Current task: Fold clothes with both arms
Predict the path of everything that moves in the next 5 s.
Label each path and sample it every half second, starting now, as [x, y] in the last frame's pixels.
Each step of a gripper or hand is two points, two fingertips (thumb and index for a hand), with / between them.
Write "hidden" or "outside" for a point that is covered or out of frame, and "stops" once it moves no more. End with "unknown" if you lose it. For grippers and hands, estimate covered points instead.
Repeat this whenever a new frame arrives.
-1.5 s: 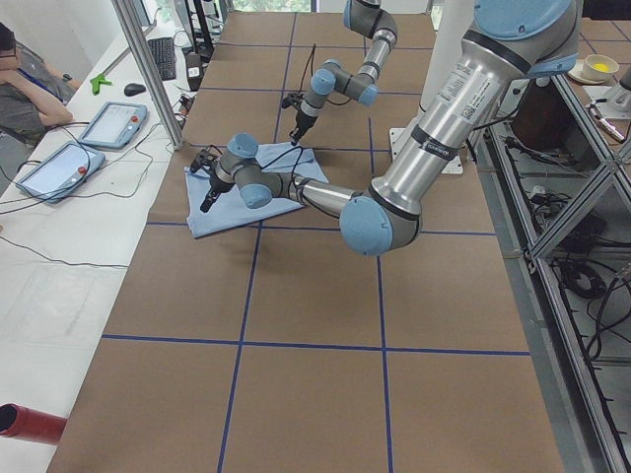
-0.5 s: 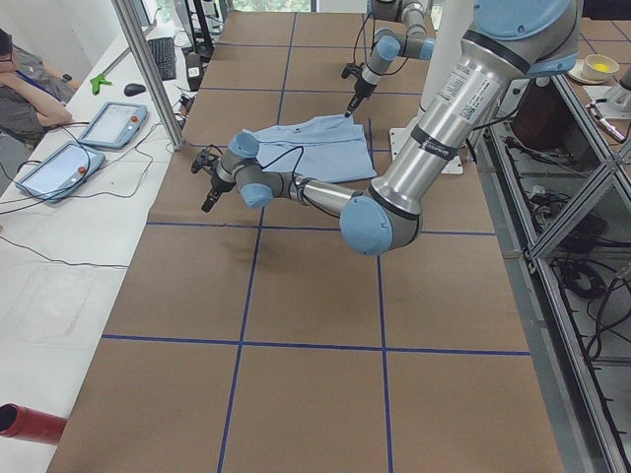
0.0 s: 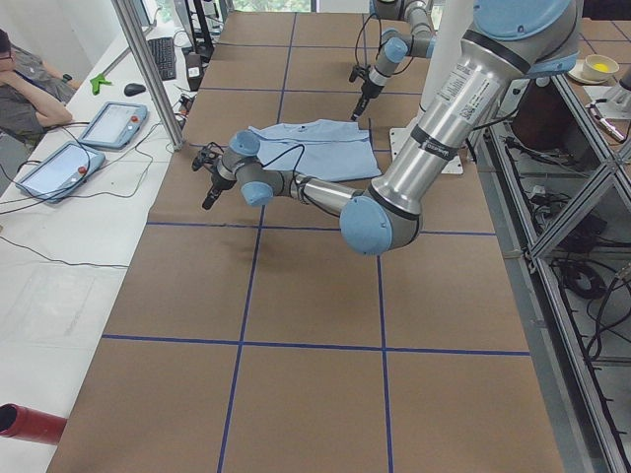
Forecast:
robot's right gripper: [353, 122]/[355, 115] [363, 129]/[358, 115] [368, 140]/[360, 127] [366, 140]/[360, 131] [367, 139]/[362, 132] [368, 140]/[364, 133] [365, 137]/[365, 136] [363, 132]/[363, 132] [361, 118]/[361, 117] [361, 116]/[361, 114] [355, 120]/[352, 110]

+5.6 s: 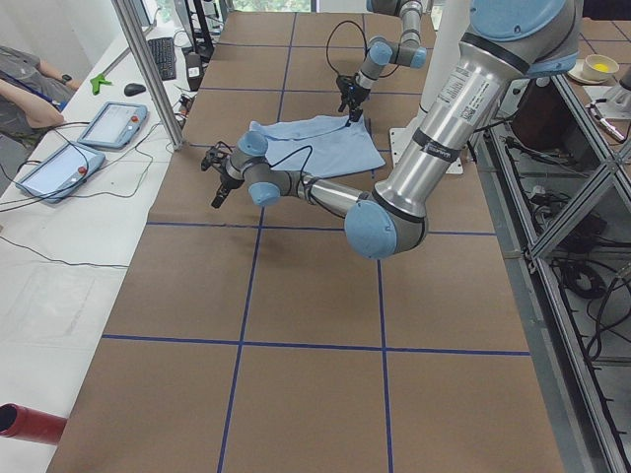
robot's left gripper: [216, 206]/[227, 188] [217, 207]/[228, 189] [218, 207]/[229, 189] [220, 208]/[230, 189] [220, 208]/[230, 189] [220, 207]/[230, 189] [220, 208]/[230, 190] [225, 200]/[234, 181] [280, 181]/[285, 159] [337, 173]/[335, 151] [363, 170]/[358, 153]
robot's right gripper: [348, 127]/[341, 114] [351, 126]/[346, 118] [348, 124]/[345, 118] [347, 123]/[344, 118] [345, 119]/[345, 119] [346, 111]/[346, 111] [348, 113]/[347, 108] [346, 112]/[344, 103] [337, 104]/[337, 99] [331, 101]/[333, 96] [330, 101]/[333, 97]

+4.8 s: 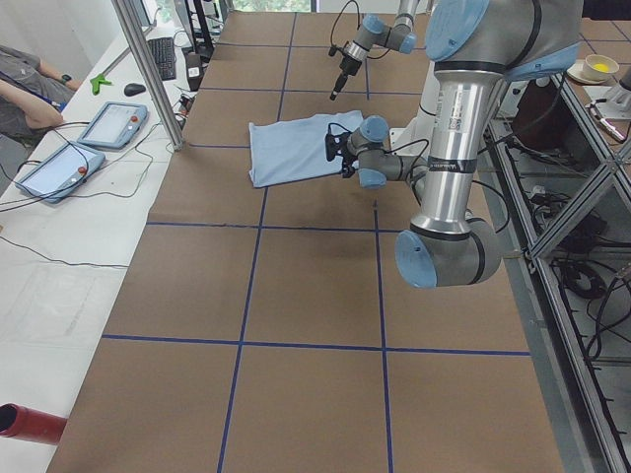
hand on the right: [81, 85]/[85, 91] [81, 85]/[85, 91] [81, 85]/[85, 91] [81, 84]/[85, 90] [81, 83]/[85, 90] [80, 82]/[84, 89] [73, 90]/[79, 98] [66, 98]/[74, 106] [60, 102]/[69, 112] [58, 102]/[65, 113] [55, 102]/[62, 115]
robot's left gripper: [355, 173]/[351, 152] [373, 166]/[367, 151] [376, 166]/[371, 151] [376, 165]/[371, 151] [376, 164]/[372, 152] [376, 159]/[375, 156] stops
robot's right gripper: [331, 101]/[333, 97] [330, 102]/[333, 97] [330, 102]/[332, 98] [330, 102]/[332, 98] [330, 103]/[332, 98] [329, 105]/[333, 100] [336, 109]/[343, 105] [348, 117]/[355, 111] [354, 121]/[362, 114] [351, 127]/[358, 120] [349, 127]/[355, 122]

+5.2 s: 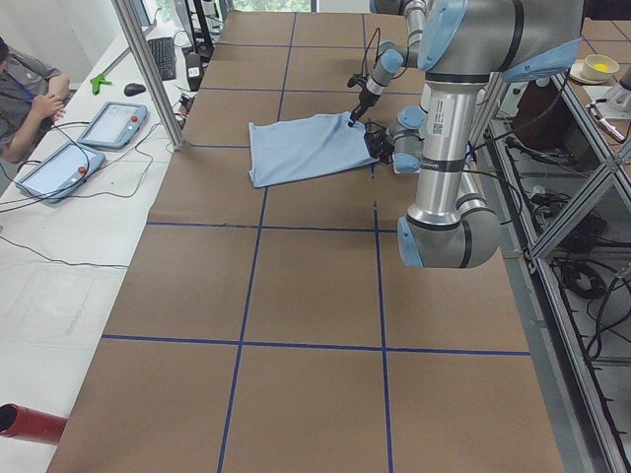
robot's left gripper: [376, 157]/[376, 157] [376, 152]/[375, 152] [380, 126]/[380, 125] [365, 109]/[364, 109] [325, 130]/[325, 130] [304, 149]/[304, 149] [294, 160]/[294, 160] [292, 162]/[292, 161] [290, 165]/[291, 153] [289, 165]/[291, 146] [289, 165]/[291, 146]
robot's right gripper: [350, 127]/[353, 125] [351, 123]/[351, 123] [358, 97]/[358, 97] [358, 93]/[358, 93] [329, 99]/[330, 99] [302, 114]/[303, 114] [285, 127]/[286, 126] [282, 127]/[283, 126] [280, 129]/[286, 121] [295, 135]/[297, 122] [294, 138]/[295, 123]

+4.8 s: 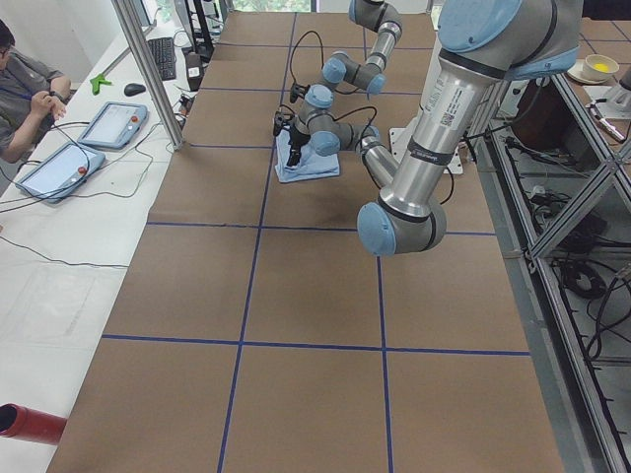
robot's left gripper: [289, 165]/[291, 146] [289, 165]/[291, 146] [289, 164]/[291, 145] [292, 166]/[294, 147] [310, 172]/[311, 153] [307, 177]/[308, 160] [295, 180]/[295, 163] [257, 191]/[258, 175] [238, 187]/[242, 169] [246, 182]/[250, 164] [246, 183]/[251, 164]
robot's right gripper: [297, 137]/[298, 123] [288, 137]/[289, 122] [264, 128]/[267, 112] [242, 107]/[248, 93] [241, 105]/[247, 92] [242, 105]/[247, 92] [242, 105]/[247, 92] [242, 105]/[247, 92] [247, 110]/[252, 98] [262, 129]/[269, 119] [270, 134]/[275, 126]

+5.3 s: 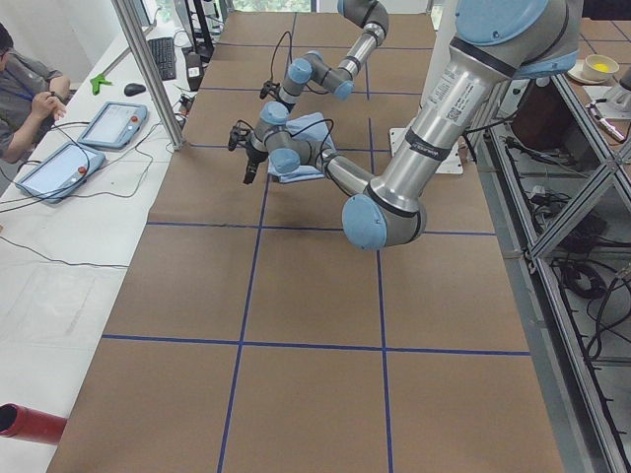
light blue shirt: [300, 149] [299, 148] [293, 144] [291, 142] stops
robot's left gripper: [246, 183]/[251, 164] [247, 183]/[251, 165] [247, 183]/[252, 164] [248, 184]/[253, 166] [248, 183]/[253, 164] [255, 181]/[263, 162] [252, 197]/[267, 180] [245, 265]/[265, 242] [276, 332]/[287, 300] [289, 343]/[297, 308] [293, 346]/[303, 311]
robot's right gripper: [271, 133]/[275, 126] [272, 129]/[272, 129] [265, 120]/[265, 120] [262, 115]/[262, 115] [258, 117]/[261, 107] [256, 102]/[258, 89] [272, 58]/[270, 47] [300, 22]/[297, 13] [322, 13]/[322, 4] stops

